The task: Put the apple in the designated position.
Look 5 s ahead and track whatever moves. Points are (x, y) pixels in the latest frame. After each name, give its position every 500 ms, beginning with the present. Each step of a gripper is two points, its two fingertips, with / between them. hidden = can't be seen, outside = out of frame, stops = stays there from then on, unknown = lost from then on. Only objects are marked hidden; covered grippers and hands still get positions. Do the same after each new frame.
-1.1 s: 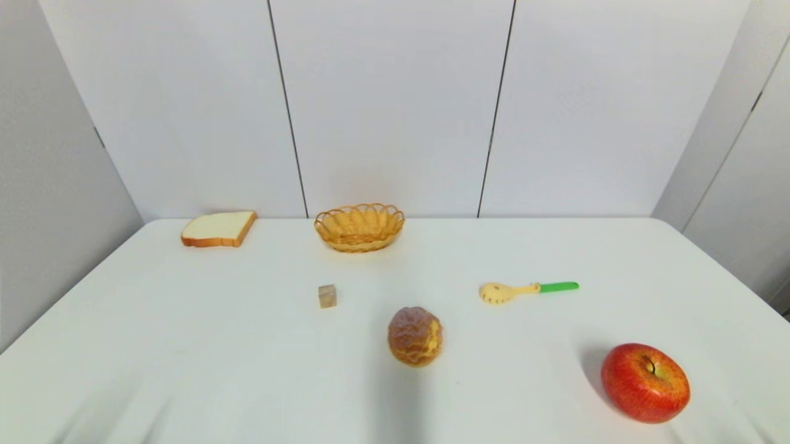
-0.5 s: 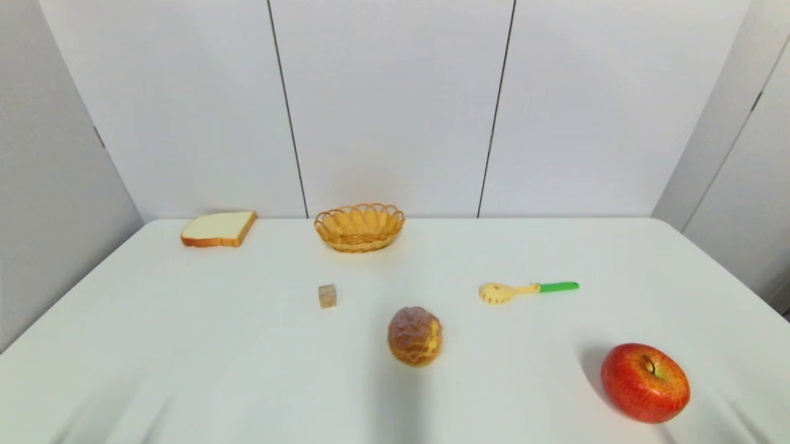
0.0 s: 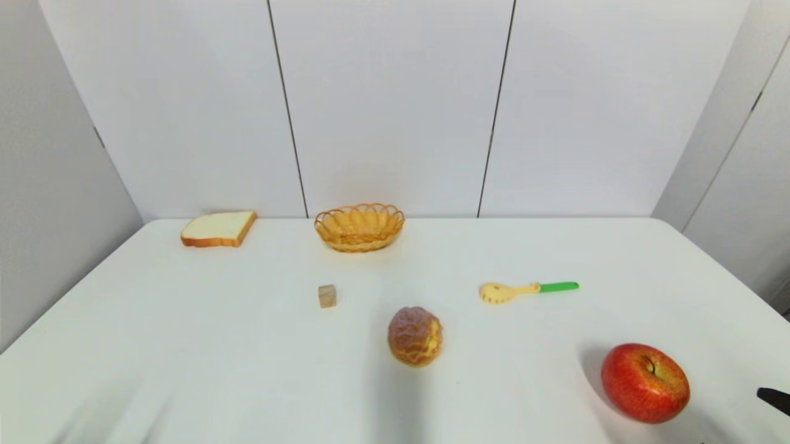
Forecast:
red apple: (644, 382) (644, 382) (644, 382) (644, 382) (644, 382) (644, 382) (648, 385) (626, 333) (521, 252) (440, 229) (395, 240)
black robot gripper: (716, 443)/(757, 392) (678, 427)/(726, 383) (641, 411)/(695, 374) (610, 398)/(670, 367) (602, 385)/(666, 355) (603, 381)/(665, 351) (611, 389)/(667, 358) (590, 336)/(640, 307) (490, 259)/(532, 227) (413, 238)/(449, 205) (371, 250)/(404, 218)

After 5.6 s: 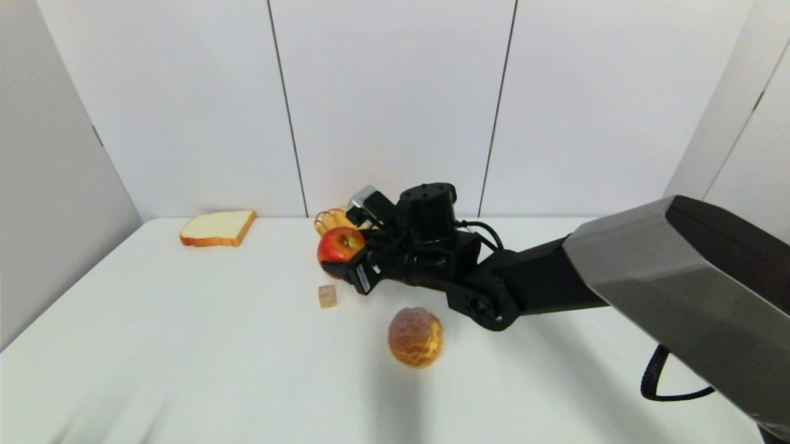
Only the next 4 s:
red apple: (342, 253) (335, 254) (330, 258) stops
black robot gripper: (321, 264)/(351, 234) (314, 265)/(344, 236) (311, 267)/(339, 239) (311, 263)/(340, 235) (391, 236)/(416, 215) (545, 206)/(558, 199) (755, 333)/(763, 326) outside outside

